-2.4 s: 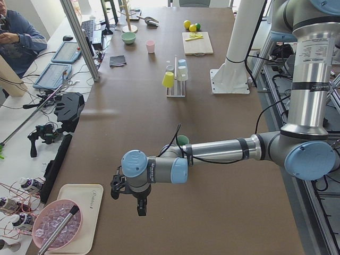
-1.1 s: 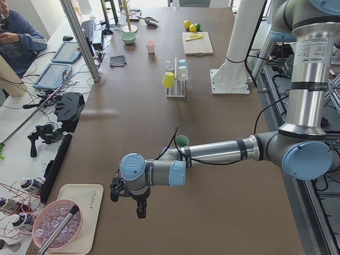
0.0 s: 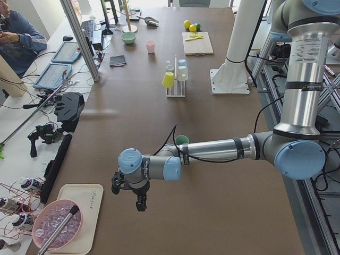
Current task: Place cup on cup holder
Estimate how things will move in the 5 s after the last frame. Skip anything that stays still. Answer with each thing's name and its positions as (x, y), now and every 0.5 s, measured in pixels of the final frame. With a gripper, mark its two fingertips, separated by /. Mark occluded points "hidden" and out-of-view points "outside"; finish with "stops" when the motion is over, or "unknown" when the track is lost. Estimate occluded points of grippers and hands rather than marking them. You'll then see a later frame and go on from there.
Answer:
robot's left gripper: (144, 207)/(146, 188) (143, 198)/(146, 180) (141, 188)/(144, 171) (143, 178)/(146, 162) (145, 165)/(149, 152) (147, 161)/(152, 149) (144, 159)/(152, 148) (141, 156)/(150, 145) (142, 154)/(151, 144) (143, 151)/(152, 140) (148, 146)/(157, 136)
robot's right gripper: (170, 4)/(171, 0) (170, 4)/(171, 0) (169, 4)/outside (167, 6)/(168, 2) (163, 13)/(164, 9) (159, 25)/(159, 20) (155, 32)/(154, 26) (142, 35)/(142, 29) (135, 38)/(134, 32) (132, 40)/(131, 34) (134, 45)/(133, 39)

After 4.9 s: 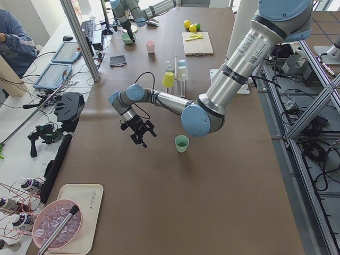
pink cup: (150, 47) (150, 47) (150, 47) (150, 47) (150, 47) (150, 47) (150, 47) (150, 47) (150, 46) (150, 45) (145, 42)
robot's left gripper: (147, 147)/(155, 137) (153, 143)/(161, 133) (161, 144)/(169, 134) (164, 146)/(173, 136) (167, 147)/(176, 137) (169, 146)/(178, 136) (172, 147)/(181, 137) (174, 149)/(183, 139) (176, 149)/(185, 138) (178, 148)/(187, 138) (182, 148)/(190, 138)
robot's right gripper: (133, 43)/(131, 37) (136, 48)/(134, 42) (140, 47)/(137, 42) (143, 49)/(139, 43) (146, 51)/(143, 46) (148, 51)/(144, 46) (150, 52)/(145, 47) (151, 53)/(146, 48) (151, 53)/(147, 48) (151, 52)/(148, 48) (146, 48)/(143, 44)

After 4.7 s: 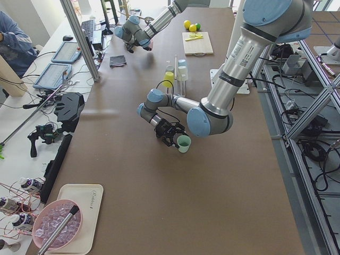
green cup: (184, 143) (185, 144) (181, 142) (167, 136) (153, 130) (146, 115) (144, 94) (154, 77) (162, 68) (170, 62) (176, 62)
pink cup: (149, 45) (142, 39) (136, 35) (136, 34) (135, 32) (135, 35) (134, 42) (131, 44) (134, 43) (138, 41) (142, 42)
robot's left gripper: (180, 148)/(188, 138) (183, 148)/(191, 138) (183, 148)/(190, 139) (176, 146)/(183, 138) (151, 138)/(161, 131) (136, 122)/(147, 119) (137, 98)/(149, 99) (149, 83)/(160, 83) (160, 71)/(171, 71) (168, 66)/(178, 65) (171, 68)/(182, 66)
robot's right gripper: (150, 51)/(146, 47) (142, 46)/(139, 42) (133, 39)/(131, 35) (133, 38)/(130, 34) (133, 37)/(130, 34) (134, 41)/(130, 38) (133, 47)/(129, 43) (131, 48)/(126, 45) (131, 44)/(126, 41) (136, 41)/(130, 40) (139, 41)/(134, 41)

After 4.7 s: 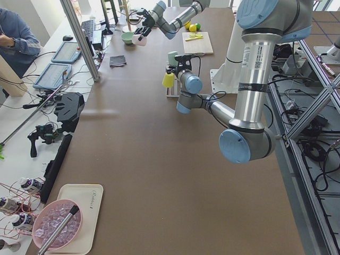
green cup: (173, 59) (177, 63) (181, 66) (182, 68) (183, 69) (183, 78) stops
pink cup: (139, 40) (145, 44) (151, 48) (158, 51) (161, 53) (160, 56) (162, 58) (164, 59) (165, 59) (166, 59) (167, 61)
robot's left gripper: (169, 66)/(179, 65) (173, 69)/(184, 68) (176, 71)/(186, 71) (178, 72)/(188, 71) (178, 73)/(189, 73) (177, 72)/(190, 73) (175, 69)/(188, 70) (152, 80)/(166, 76) (136, 117)/(146, 107) (139, 146)/(143, 130) (148, 176)/(148, 157)
robot's right gripper: (138, 41)/(132, 41) (140, 42)/(135, 42) (150, 48)/(144, 49) (158, 51)/(151, 52) (162, 54)/(155, 54) (160, 57)/(152, 57) (163, 59)/(155, 59) (166, 60)/(158, 60) stops

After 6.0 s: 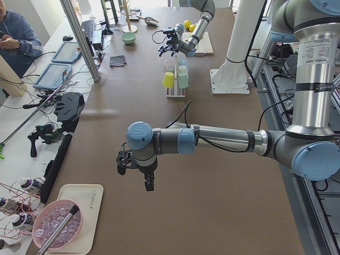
robot's left gripper: (151, 187)/(151, 167) (152, 186)/(152, 166) (154, 190)/(153, 171) (154, 190)/(153, 170) (155, 191)/(154, 172) (157, 196)/(156, 176) (155, 195)/(155, 175) (150, 194)/(152, 174) (149, 190)/(152, 170) (151, 191)/(153, 171) (152, 191)/(154, 172)
robot's right gripper: (170, 56)/(159, 57) (164, 51)/(154, 51) (146, 45)/(138, 41) (146, 42)/(140, 37) (150, 39)/(147, 32) (155, 30)/(155, 22) (163, 17)/(162, 10) (170, 10)/(169, 6) (173, 9)/(173, 5) stops

